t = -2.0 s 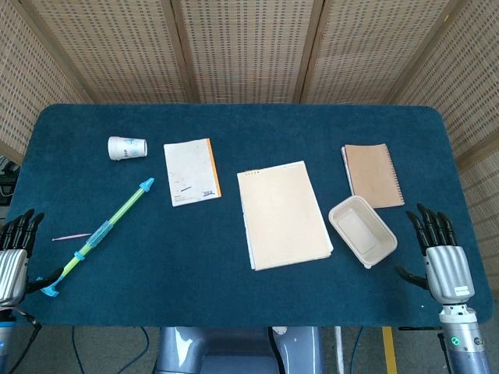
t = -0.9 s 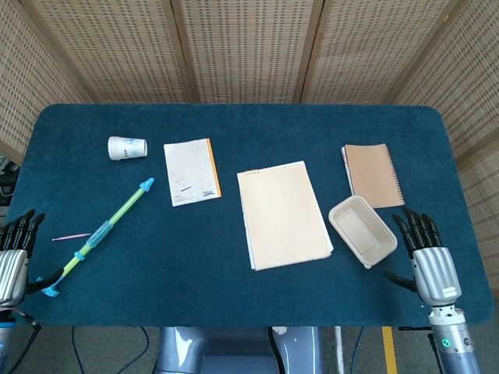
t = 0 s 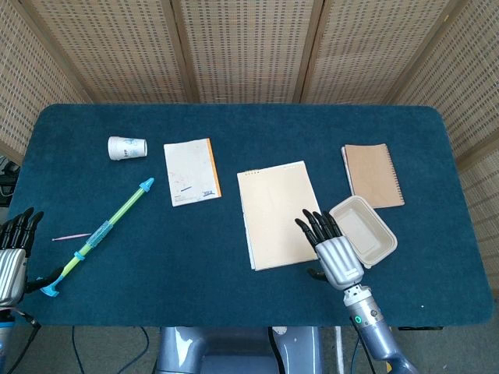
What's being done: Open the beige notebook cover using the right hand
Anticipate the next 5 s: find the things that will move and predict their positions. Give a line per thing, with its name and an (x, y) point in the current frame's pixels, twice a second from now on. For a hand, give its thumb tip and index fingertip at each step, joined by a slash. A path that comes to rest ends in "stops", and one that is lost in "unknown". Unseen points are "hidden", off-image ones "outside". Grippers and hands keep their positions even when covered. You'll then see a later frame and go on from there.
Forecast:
right hand: (308, 270)/(296, 220) (292, 268)/(280, 222) (293, 264)/(281, 223) (295, 263)/(282, 226) (299, 264)/(282, 230) (297, 263)/(283, 231) (296, 263)/(283, 230) (293, 262)/(282, 229) (292, 250)/(281, 221) (292, 246)/(279, 210) (286, 238)/(277, 218)

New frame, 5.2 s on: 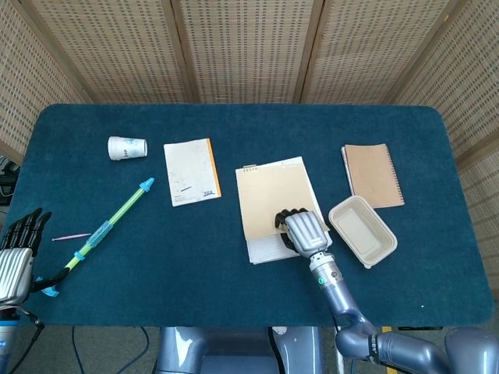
beige notebook: (281, 210) (283, 224) (289, 243) (298, 260) (301, 267) (296, 259) (293, 242) (289, 237) (285, 234) stops
right hand: (281, 234)/(276, 226) (281, 242)/(275, 237) (291, 264)/(285, 261) (305, 282)/(299, 279) (309, 271)/(303, 268) (298, 217)/(292, 213) (290, 170)/(285, 163) (270, 169)/(267, 161) (261, 172)/(254, 151) (266, 183)/(254, 138) (275, 183)/(262, 129)

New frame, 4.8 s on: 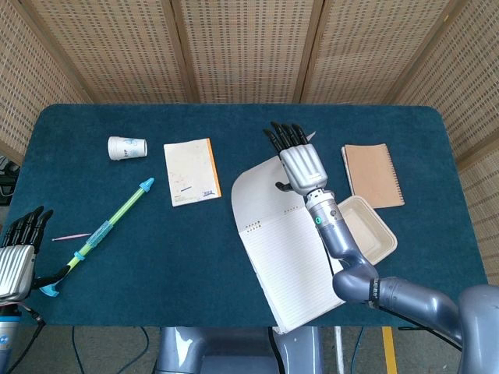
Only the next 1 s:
beige notebook: (288, 235) (279, 229) (276, 227)
right hand: (276, 184)/(264, 130) (274, 182)/(259, 127) (309, 204)/(300, 148)

